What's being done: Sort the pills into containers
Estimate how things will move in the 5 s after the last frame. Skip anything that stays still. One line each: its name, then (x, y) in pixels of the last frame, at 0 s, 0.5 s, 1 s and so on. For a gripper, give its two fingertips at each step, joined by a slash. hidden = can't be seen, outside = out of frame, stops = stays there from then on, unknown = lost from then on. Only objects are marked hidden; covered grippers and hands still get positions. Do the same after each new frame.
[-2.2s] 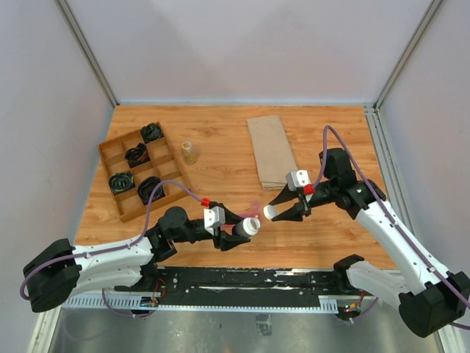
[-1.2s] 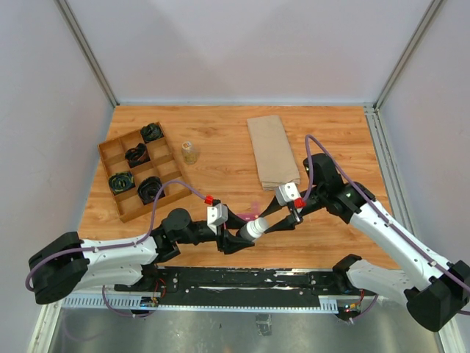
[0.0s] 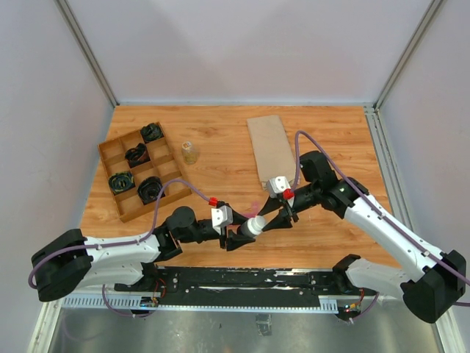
white pill bottle with dark label: (249, 228) (244, 216) (245, 206) (247, 211) (250, 219) (254, 228) (257, 231) (259, 233) (258, 234) (255, 225) (255, 215)
white bottle cap: (258, 222) (253, 208) (252, 197) (255, 201) (259, 211) (264, 221) (268, 224) (269, 227) (268, 227) (264, 218) (264, 208)
robot's left gripper: (253, 223)/(256, 238) (246, 209)/(253, 223) (245, 198)/(254, 210) (250, 198)/(258, 211) (255, 214)/(258, 228) (258, 225)/(259, 240) (262, 230)/(261, 244) (263, 233)/(262, 247) (262, 237)/(261, 249) (256, 221)/(260, 234) (258, 210)/(263, 223)
robot's right gripper: (262, 228)/(258, 216) (255, 214)/(254, 203) (251, 200)/(253, 192) (255, 201)/(258, 191) (261, 216)/(259, 205) (268, 227)/(264, 215) (272, 230)/(267, 218) (272, 232)/(267, 220) (273, 235)/(267, 223) (266, 221)/(263, 211) (265, 220)/(264, 205)

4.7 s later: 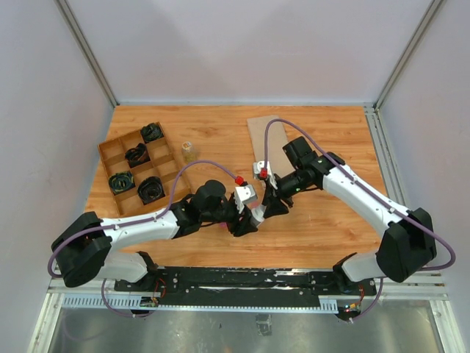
white pill bottle with dark label: (253, 218) (258, 212) (257, 226) (256, 238) (256, 238) (256, 237) (252, 228) (247, 215) (251, 219) (255, 236) (259, 240)
white bottle cap: (261, 211) (267, 205) (265, 219) (263, 231) (264, 232) (263, 231) (259, 221) (255, 207) (259, 212) (263, 231) (266, 235)
robot's left gripper: (253, 216)/(258, 228) (260, 210)/(264, 223) (260, 229)/(259, 243) (261, 236)/(258, 250) (261, 237)/(258, 251) (261, 237)/(258, 251) (257, 228)/(257, 242) (246, 208)/(252, 221) (253, 214)/(257, 227) (260, 235)/(259, 249) (263, 239)/(261, 253)
robot's right gripper: (264, 216)/(262, 207) (270, 222)/(267, 201) (282, 236)/(271, 204) (276, 243)/(260, 219) (272, 242)/(260, 224) (269, 237)/(260, 225) (264, 229)/(259, 217) (255, 209)/(255, 200) (271, 206)/(272, 180) (283, 246)/(269, 214) (278, 252)/(262, 227)

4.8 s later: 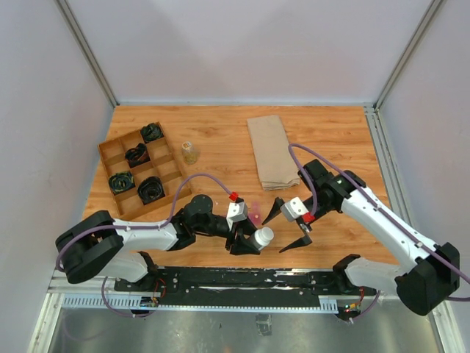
white pill bottle with dark label: (258, 240) (259, 241) (259, 241) (252, 231) (249, 221) (252, 227) (255, 239) (256, 245) (255, 245) (253, 239) (248, 224)
white bottle cap: (266, 235) (266, 235) (266, 235) (259, 223) (256, 213) (259, 220) (262, 232) (263, 239) (263, 239) (260, 232) (254, 216)
robot's left gripper: (262, 239)/(260, 253) (263, 240)/(261, 254) (263, 239)/(261, 253) (255, 228)/(258, 242) (247, 216)/(255, 228) (256, 221)/(261, 234) (259, 238)/(260, 253) (261, 243)/(260, 258) (260, 242)/(260, 257) (259, 237)/(260, 251) (248, 217)/(255, 229)
robot's right gripper: (279, 251)/(263, 225) (275, 248)/(262, 227) (270, 241)/(263, 229) (263, 230)/(258, 219) (256, 217)/(256, 209) (266, 219)/(264, 193) (279, 251)/(263, 221) (274, 253)/(260, 233) (269, 248)/(259, 234) (265, 241)/(258, 230) (253, 221)/(252, 211)

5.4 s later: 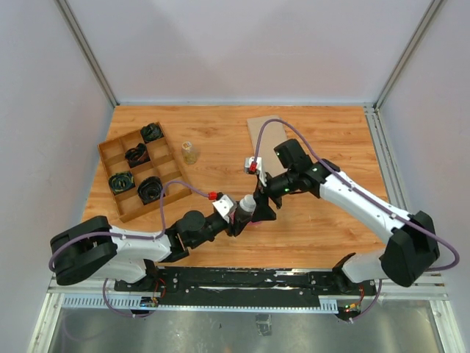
white pill bottle with dark label: (245, 210) (247, 221) (259, 241) (261, 241) (261, 241) (259, 238) (251, 227) (244, 213) (245, 219) (250, 231) (255, 242)
white bottle cap: (249, 201) (252, 213) (267, 235) (269, 235) (269, 235) (266, 232) (257, 220) (250, 204) (249, 211) (254, 224) (261, 236)
robot's left gripper: (244, 204)/(253, 215) (248, 214)/(254, 227) (265, 235)/(264, 251) (267, 237)/(265, 252) (267, 237)/(265, 252) (264, 234)/(263, 250) (256, 225)/(260, 239) (243, 207)/(251, 218) (244, 212)/(251, 224) (257, 236)/(257, 251) (263, 242)/(262, 257)
robot's right gripper: (251, 219)/(253, 200) (265, 222)/(261, 194) (275, 247)/(260, 219) (275, 246)/(262, 224) (272, 242)/(262, 225) (270, 238)/(263, 226) (261, 229)/(257, 218) (248, 212)/(250, 201) (258, 223)/(256, 199) (274, 246)/(259, 219) (269, 247)/(258, 227)

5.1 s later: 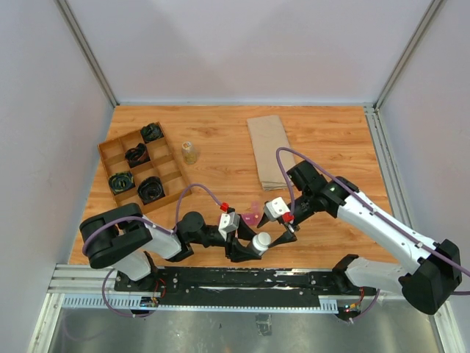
white pill bottle with dark label: (257, 246) (256, 243) (252, 230) (247, 210) (249, 208) (256, 226) (263, 235) (261, 232) (256, 219) (255, 215) (259, 229)
white bottle cap: (263, 239) (262, 236) (257, 223) (251, 201) (252, 200) (260, 219) (269, 229) (266, 226) (258, 212) (256, 208) (260, 223)
robot's left gripper: (263, 242)/(262, 257) (264, 241)/(262, 256) (257, 228)/(259, 243) (244, 197)/(254, 208) (242, 199)/(252, 210) (262, 225)/(264, 241) (269, 231)/(269, 246) (268, 231)/(267, 247) (262, 220)/(266, 235) (254, 201)/(264, 212) (267, 229)/(269, 245)
robot's right gripper: (268, 246)/(258, 228) (266, 246)/(258, 232) (259, 235)/(254, 224) (248, 203)/(252, 194) (263, 200)/(269, 175) (278, 235)/(266, 202) (273, 245)/(259, 221) (269, 237)/(261, 222) (260, 225)/(257, 213) (256, 209)/(260, 191) (274, 231)/(265, 199)

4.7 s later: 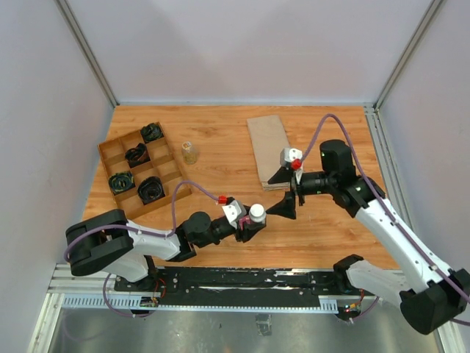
white pill bottle with dark label: (256, 217) (263, 240) (265, 240) (264, 238) (260, 230) (261, 227) (279, 195) (308, 161) (328, 140) (331, 146) (331, 148)
white bottle cap: (257, 211) (264, 235) (266, 235) (264, 232) (260, 224) (260, 220) (280, 188) (309, 153) (330, 135) (335, 151) (336, 156)
robot's left gripper: (259, 210)/(266, 224) (268, 236)/(269, 252) (270, 237)/(270, 253) (269, 234)/(270, 250) (264, 224)/(268, 239) (258, 215)/(266, 238) (245, 213)/(256, 238) (234, 213)/(246, 239) stops
robot's right gripper: (266, 210)/(268, 183) (277, 244)/(263, 215) (271, 248)/(258, 227) (266, 241)/(260, 230) (261, 231)/(257, 219) (260, 227)/(257, 216) (277, 194)/(279, 183) (320, 150)/(330, 147) (324, 126)/(334, 125) (318, 128)/(334, 124) (309, 148)/(322, 138)

